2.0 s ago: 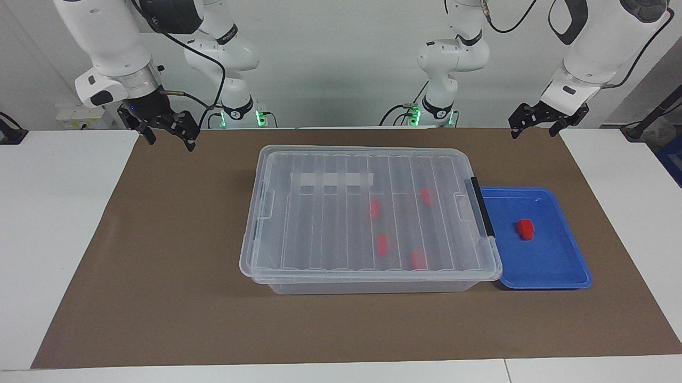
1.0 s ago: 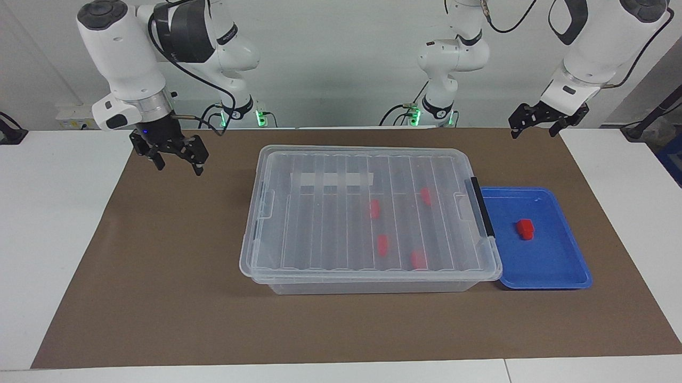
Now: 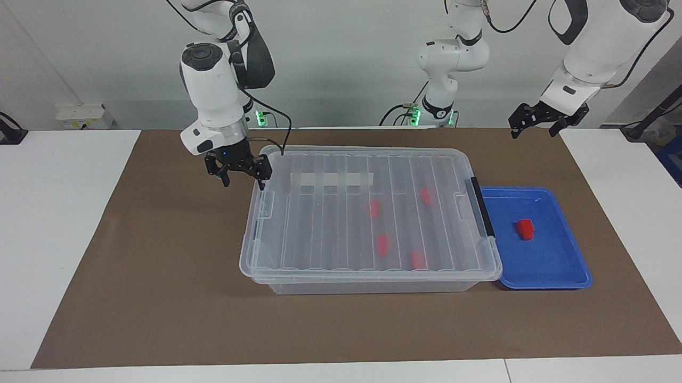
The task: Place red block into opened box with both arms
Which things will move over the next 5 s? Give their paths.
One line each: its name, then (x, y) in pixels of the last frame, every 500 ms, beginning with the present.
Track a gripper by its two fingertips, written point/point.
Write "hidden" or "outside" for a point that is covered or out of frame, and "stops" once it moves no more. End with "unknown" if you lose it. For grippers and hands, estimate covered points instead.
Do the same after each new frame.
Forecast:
clear plastic box lid: (369, 211) (368, 211) (342, 211) (319, 211) (296, 211) (282, 211) (274, 211) stops
robot's left gripper: (517, 135)/(552, 133) (517, 135)/(552, 133) (517, 135)/(552, 133) (517, 135)/(552, 133) (517, 135)/(552, 133) (517, 135)/(552, 133) (519, 135)/(553, 132) (530, 139)/(565, 135) (540, 162)/(573, 157) (531, 209)/(560, 204) (521, 223)/(548, 219)
robot's right gripper: (229, 184)/(262, 188) (225, 184)/(258, 185) (205, 187)/(239, 186) (180, 190)/(214, 187) (159, 191)/(194, 187) (146, 191)/(181, 186) (138, 191)/(173, 186) (134, 191)/(169, 186) (140, 183)/(175, 183) (166, 166)/(201, 171) (157, 155)/(193, 161)

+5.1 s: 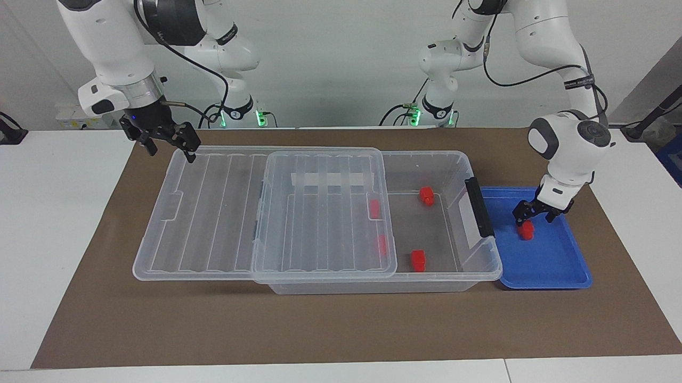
red block: (525, 229) (526, 229) (528, 229) (534, 219) (529, 195) (474, 201) (444, 212) (428, 221) (422, 226) stops
robot's left gripper: (520, 224)/(548, 220) (516, 228)/(542, 225) (520, 230)/(531, 229) (532, 219)/(543, 217) (523, 194)/(532, 191) (463, 197)/(472, 192) (436, 216)/(445, 213) (419, 223)/(429, 220) (416, 229)/(425, 226) (415, 230)/(430, 225) (441, 214)/(464, 203)
robot's right gripper: (155, 152)/(191, 159) (147, 153)/(183, 161) (146, 155)/(181, 163) (146, 156)/(183, 163) (146, 156)/(183, 163) (145, 157)/(180, 164) (139, 176)/(146, 178) (127, 193)/(127, 193) (133, 199)/(134, 199) (141, 202)/(141, 202) (160, 204)/(160, 204)

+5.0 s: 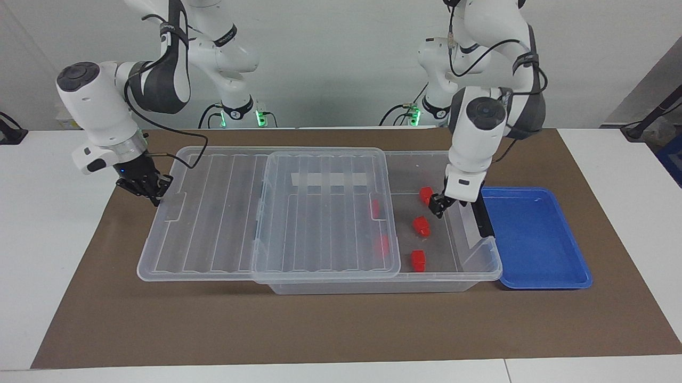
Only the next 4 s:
clear plastic box lid: (275, 212) (325, 212) (354, 212) (365, 213) (374, 214) stops
robot's left gripper: (439, 217)/(461, 206) (508, 156)/(542, 146) (504, 142)/(538, 133) (511, 129)/(547, 125) (511, 129)/(546, 125) (512, 133)/(547, 129) stops
robot's right gripper: (159, 204)/(159, 204) (208, 203)/(208, 203) (238, 200)/(239, 200) (252, 199)/(252, 199) (249, 200)/(249, 200) (201, 194)/(210, 194) (149, 164)/(185, 170) (149, 149)/(184, 156) (152, 148)/(188, 155)

